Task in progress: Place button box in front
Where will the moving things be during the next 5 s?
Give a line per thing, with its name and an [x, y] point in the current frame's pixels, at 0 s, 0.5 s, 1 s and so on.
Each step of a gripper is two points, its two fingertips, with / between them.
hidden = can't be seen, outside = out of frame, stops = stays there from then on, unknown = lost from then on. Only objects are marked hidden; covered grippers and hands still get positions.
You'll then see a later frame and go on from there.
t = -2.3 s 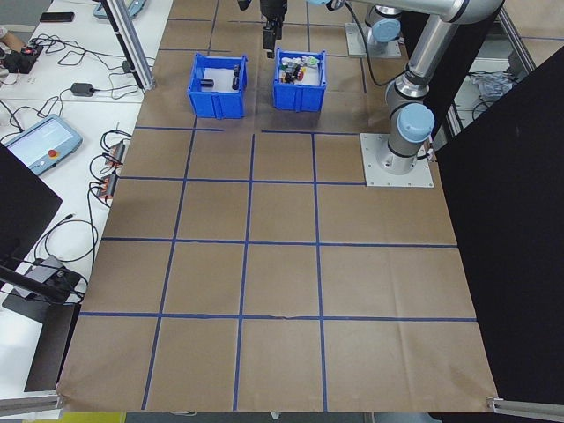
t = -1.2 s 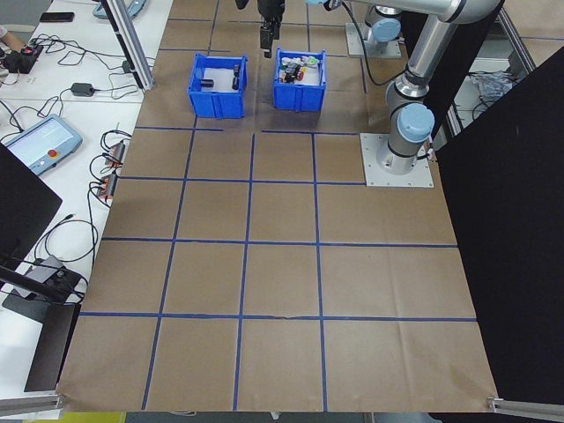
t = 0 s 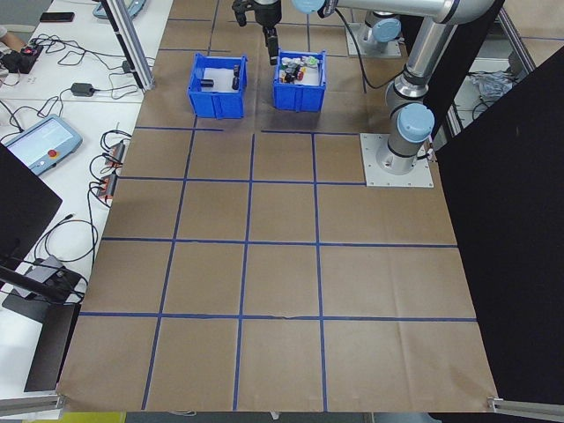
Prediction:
blue bin of colored buttons: [300, 81] [300, 81] [300, 81] [300, 81] [300, 81] [300, 81] [300, 81] [300, 81] [300, 81] [290, 81] [278, 82]
blue bin with dark cylinders: [218, 85] [218, 85] [218, 85] [218, 85] [218, 85] [218, 85] [218, 85] [218, 85] [216, 85] [211, 61] [207, 31]
left gripper: outside outside outside outside [219, 61]/[244, 60] [224, 70]/[248, 70] [229, 76]/[249, 77] [233, 79]/[248, 80] [236, 79]/[243, 79] [232, 52]/[237, 52] [227, 19]/[231, 19]
right gripper: [273, 65]/[268, 52] [284, 61]/[271, 52] [296, 57]/[274, 51] [309, 58]/[286, 55] [323, 59]/[298, 58] [332, 62]/[307, 62] [334, 68]/[311, 68] [335, 75]/[314, 74] [327, 78]/[319, 78] [317, 79]/[313, 79] [308, 80]/[304, 80]

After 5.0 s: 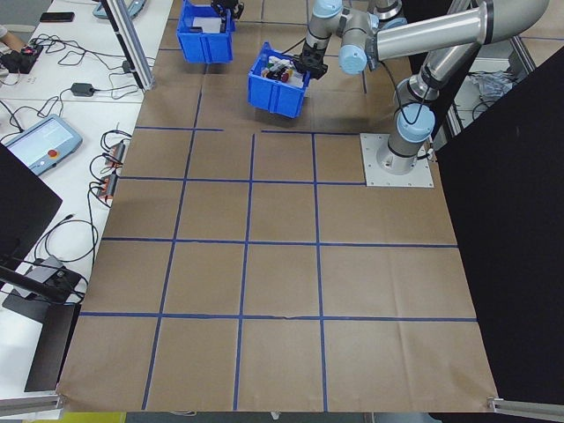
blue bin of colored buttons: [279, 82] [260, 90] [241, 98] [228, 100] [224, 93] [220, 86] stops
blue bin with dark cylinders: [206, 32] [224, 20] [242, 8] [255, 1] [260, 1] [264, 2] [267, 2] hidden hidden [286, 12] [288, 28]
right gripper: [308, 80]/[305, 79] [289, 88]/[286, 87] [270, 96]/[267, 94] [256, 97]/[253, 95] [251, 87]/[247, 85] [246, 77]/[242, 75] [247, 69]/[239, 65] [256, 62]/[240, 56] [264, 55]/[241, 46] [277, 55]/[256, 43] [278, 53]/[264, 42]

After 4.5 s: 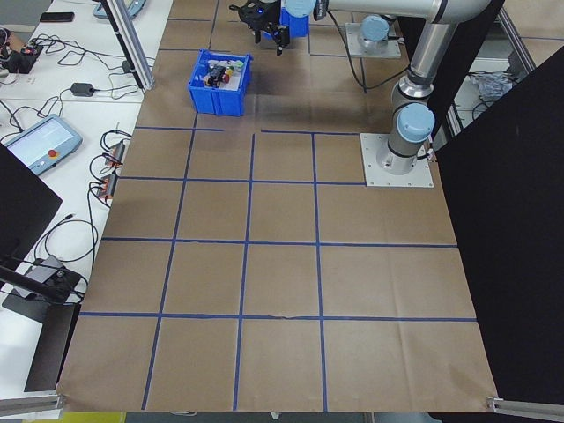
blue bin with dark cylinders: [286, 12] [289, 29] [291, 46] [293, 62] [294, 66] [296, 70] stops
left gripper: outside outside outside [313, 52]/[317, 52] [312, 55]/[320, 56] [312, 58]/[322, 59] [310, 59]/[324, 60] [301, 50]/[323, 51] outside outside outside
right gripper: [279, 56]/[257, 43] [278, 53]/[265, 42] [278, 50]/[272, 41] [278, 48]/[279, 40] [278, 51]/[279, 43] [278, 54]/[279, 45] stops

